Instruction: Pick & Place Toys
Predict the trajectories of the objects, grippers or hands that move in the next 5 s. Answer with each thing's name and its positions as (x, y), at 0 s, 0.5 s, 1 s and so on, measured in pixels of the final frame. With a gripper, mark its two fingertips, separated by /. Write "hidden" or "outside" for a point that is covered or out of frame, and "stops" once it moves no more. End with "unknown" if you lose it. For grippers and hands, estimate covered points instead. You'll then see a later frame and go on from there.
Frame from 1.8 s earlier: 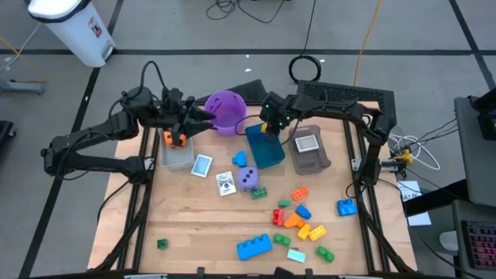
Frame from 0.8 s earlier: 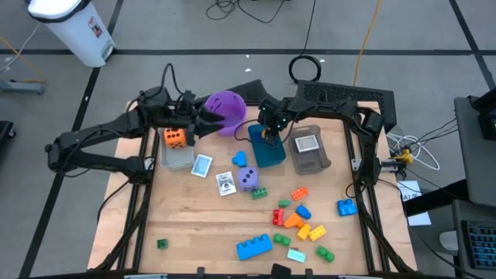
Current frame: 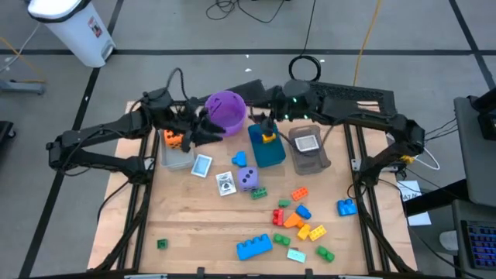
robot's left gripper: (226, 133)/(223, 140) (211, 170)/(212, 179) (194, 181)/(199, 189) (184, 185)/(189, 193) (199, 178)/(206, 185) (222, 182)/(228, 189) (221, 181)/(229, 183) (223, 179)/(233, 180) (226, 182)/(235, 181) (225, 181)/(234, 180) (218, 181)/(227, 179)
robot's right gripper: (248, 117)/(252, 107) (243, 151)/(246, 139) (242, 159)/(246, 150) (243, 169)/(248, 159) (246, 176)/(248, 166) (266, 176)/(266, 163) (277, 173)/(279, 163) (279, 168)/(281, 157) stops

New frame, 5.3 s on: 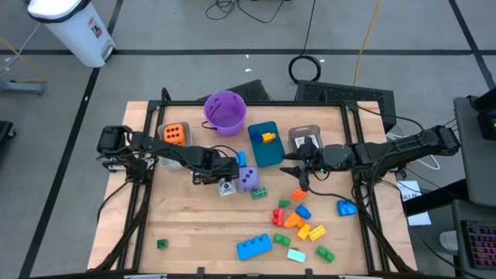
white playing card box: (226, 184) (226, 184) (226, 184) (226, 184) (226, 184) (225, 183) (222, 182) (222, 182) (222, 182) (222, 177) (225, 163)
robot's left gripper: (217, 181)/(228, 179) (214, 181)/(232, 177) (214, 181)/(232, 176) (219, 185)/(236, 180) (217, 185)/(234, 181) (210, 182)/(228, 178) (205, 180)/(223, 174) (206, 182)/(223, 175) (206, 184)/(223, 177) (207, 184)/(222, 178) (210, 170)/(224, 165)

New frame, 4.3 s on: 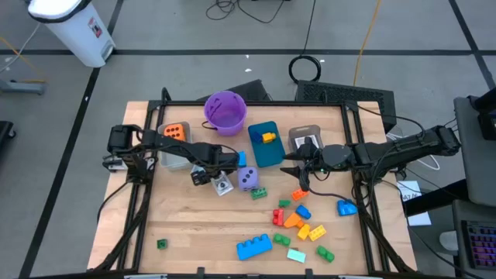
white playing card box: (221, 183) (223, 170) (226, 156) (237, 143) (251, 132) (253, 134) (254, 133) (254, 133) (259, 126) (288, 131) (306, 145)
robot's left gripper: (208, 185)/(222, 178) (208, 179)/(222, 174) (214, 157)/(228, 151) (237, 133)/(246, 124) (245, 127)/(252, 119) (247, 129)/(254, 123) (247, 129)/(255, 123) (249, 123)/(256, 118) (250, 100)/(249, 95) (242, 100)/(232, 99) (245, 121)/(232, 124)
robot's right gripper: (280, 168)/(282, 158) (280, 168)/(282, 158) (279, 167)/(281, 157) (270, 155)/(274, 144) (262, 145)/(268, 136) (253, 143)/(259, 136) (252, 138)/(256, 135) (254, 135)/(256, 133) (261, 128)/(263, 126) (296, 129)/(299, 128) (310, 149)/(312, 148)

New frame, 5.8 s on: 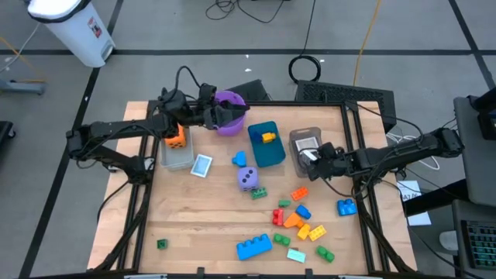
robot's left gripper: (250, 108)/(245, 112) (250, 108)/(245, 113) (250, 109)/(246, 113) (251, 116)/(244, 123) (252, 150)/(250, 159) (241, 156)/(246, 167) (223, 151)/(231, 165) (219, 141)/(229, 155) (219, 140)/(229, 154) (222, 147)/(229, 161) (230, 151)/(234, 167)
robot's right gripper: (310, 161)/(313, 159) (298, 155)/(303, 150) (297, 145)/(301, 140) stops

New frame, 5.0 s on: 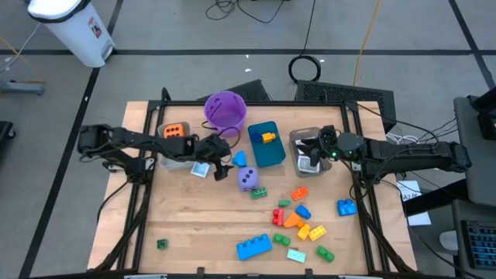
small light blue block: (239, 159) (240, 159) (240, 158) (241, 158) (242, 157) (244, 157) (246, 157) stops
robot's left gripper: (230, 151)/(234, 167) (233, 155)/(236, 171) (236, 152)/(239, 168) (236, 152)/(238, 164) (236, 154)/(238, 161) (238, 157)/(240, 160) (240, 157)/(241, 160) (239, 153)/(243, 162) (242, 157)/(246, 165) (244, 153)/(249, 161) (243, 154)/(247, 161)

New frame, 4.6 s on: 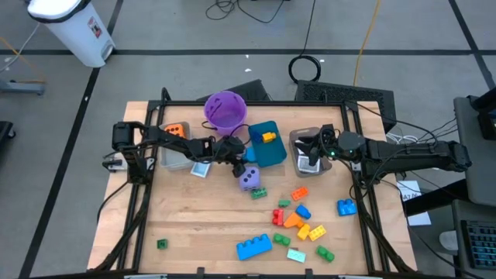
robot's left gripper: (244, 153)/(248, 161) (244, 155)/(246, 161) (244, 153)/(245, 156) (244, 157)/(245, 159) (245, 157)/(247, 164) (242, 147)/(242, 157) (242, 142)/(242, 152) (243, 142)/(243, 151) (250, 140)/(249, 149) (253, 138)/(253, 141) (254, 142)/(254, 142)

